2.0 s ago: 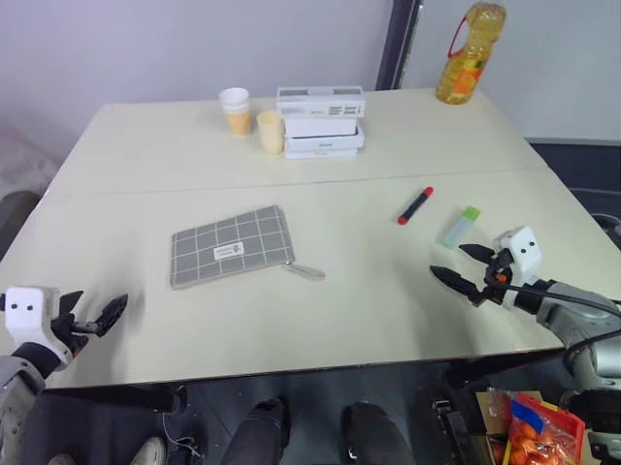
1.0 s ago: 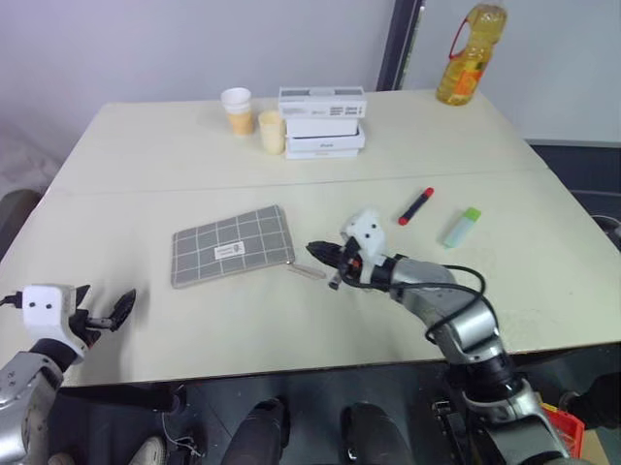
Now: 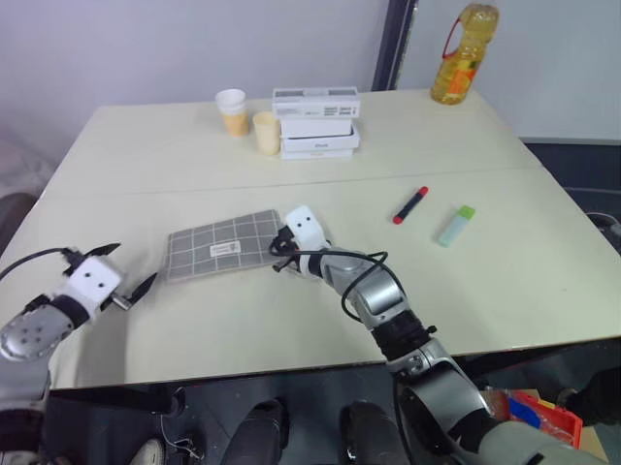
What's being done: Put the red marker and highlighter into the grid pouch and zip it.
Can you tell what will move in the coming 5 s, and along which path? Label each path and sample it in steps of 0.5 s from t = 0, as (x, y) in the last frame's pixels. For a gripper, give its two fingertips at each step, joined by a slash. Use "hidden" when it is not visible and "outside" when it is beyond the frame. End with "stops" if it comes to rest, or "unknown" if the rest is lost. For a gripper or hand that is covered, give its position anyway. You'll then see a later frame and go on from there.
gray grid pouch: (227, 246) (226, 244) (228, 238) (263, 227) (286, 225) (293, 223) (294, 220) (309, 213) (309, 211) (288, 205) (291, 206)
left gripper: (120, 243)/(157, 272) (167, 234)/(182, 274) (191, 245)/(188, 260) (231, 246)/(232, 254) (257, 245)/(260, 250) (263, 244)/(266, 249) (266, 242)/(269, 247) (276, 235)/(278, 240) (274, 233)/(277, 238) (259, 225)/(262, 229) (262, 223)/(265, 227)
right gripper: (274, 242)/(271, 249) (275, 242)/(271, 250) (281, 239)/(277, 249) (324, 209)/(299, 237) (343, 215)/(317, 244) (350, 222)/(337, 231) (336, 226)/(332, 230) (287, 237)/(283, 242) (289, 245)/(280, 256) (409, 201)/(384, 214) (411, 201)/(399, 207)

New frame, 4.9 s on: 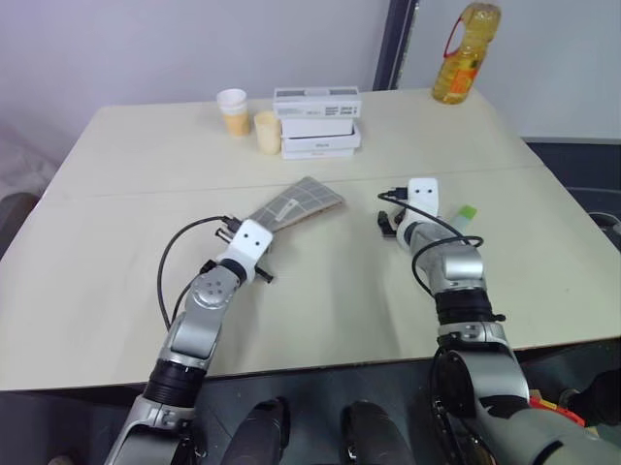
gray grid pouch: (290, 207) (293, 201) (302, 206) (311, 211) (312, 210) (317, 215) (328, 227) (326, 222) (324, 216) stops
red and black marker: hidden (400, 184) (379, 203) (357, 223) (353, 230) (353, 231) (340, 239) (334, 231) (329, 223) stops
green highlighter: (458, 226) (460, 226) (460, 226) (460, 226) (460, 226) (460, 226) (460, 226) (459, 225) (458, 225) (449, 220) (411, 227)
left gripper: (263, 225)/(266, 229) (261, 218)/(264, 222) (266, 221)/(269, 225) (272, 223)/(274, 228) (273, 224)/(276, 229) (278, 229)/(281, 234) (292, 243)/(295, 248) (290, 238)/(292, 243) (287, 233)/(290, 238) stops
right gripper: (412, 206)/(399, 212) (407, 188)/(400, 192) (392, 207)/(386, 214) (377, 226)/(372, 236) (375, 232)/(370, 244) (371, 233)/(367, 242) (348, 237)/(347, 242) (393, 234)/(387, 239) (437, 231)/(426, 235) (457, 227)/(443, 233) (423, 231)/(413, 240)

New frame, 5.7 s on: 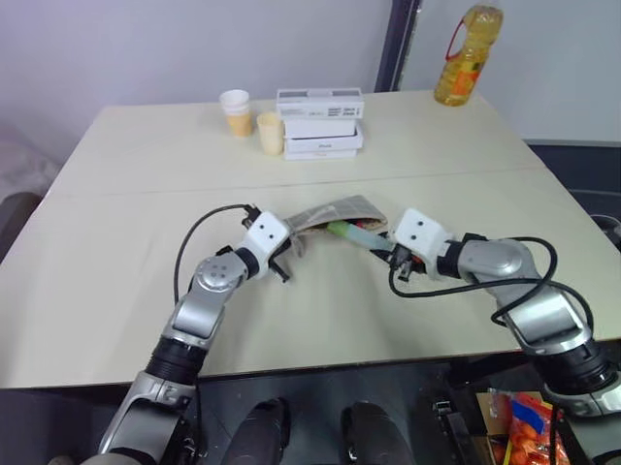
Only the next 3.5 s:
gray grid pouch: (330, 219) (340, 220) (347, 216) (356, 211) (367, 211) (359, 210) (343, 211) (332, 214)
green highlighter: (358, 235) (361, 229) (359, 220) (366, 211) (379, 210) hidden hidden hidden
left gripper: (290, 233)/(293, 238) (298, 232)/(301, 237) (306, 228)/(308, 232) (317, 224)/(319, 228) (327, 225)/(328, 230) (318, 222)/(319, 227) (300, 219)/(302, 224) (290, 224)/(292, 229)
right gripper: (376, 235)/(370, 250) (381, 218)/(369, 243) (383, 196)/(363, 234) (367, 209)/(348, 245) (340, 225)/(325, 241) (359, 227)/(353, 232) (401, 221)/(397, 225) (413, 224)/(411, 228)

